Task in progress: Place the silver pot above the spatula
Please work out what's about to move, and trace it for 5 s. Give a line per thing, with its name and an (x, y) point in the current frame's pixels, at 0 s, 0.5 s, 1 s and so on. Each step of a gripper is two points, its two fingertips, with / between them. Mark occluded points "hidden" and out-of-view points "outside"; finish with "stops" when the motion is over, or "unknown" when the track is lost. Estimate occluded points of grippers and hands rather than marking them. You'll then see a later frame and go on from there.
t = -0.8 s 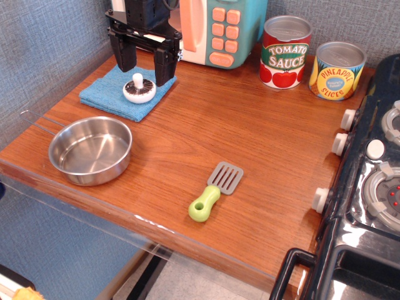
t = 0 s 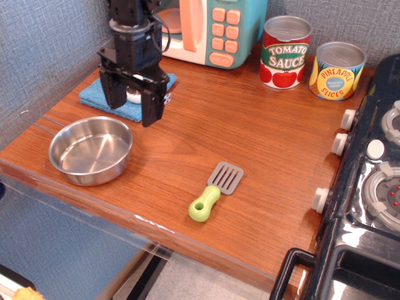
silver pot with wire handle: (90, 150) (90, 150) (90, 150) (90, 150) (114, 144) (169, 124) (224, 105) (239, 109) (248, 115) (249, 119) (249, 119)
black robot gripper: (116, 106)/(151, 124) (98, 136)/(131, 158) (94, 158)/(125, 182) (108, 168)/(133, 188) (136, 163)/(147, 175) (192, 145)/(204, 158) (249, 127)/(260, 141) (260, 131)/(270, 142) (265, 134)/(277, 145) (242, 130)/(265, 146) (209, 123)/(241, 141)

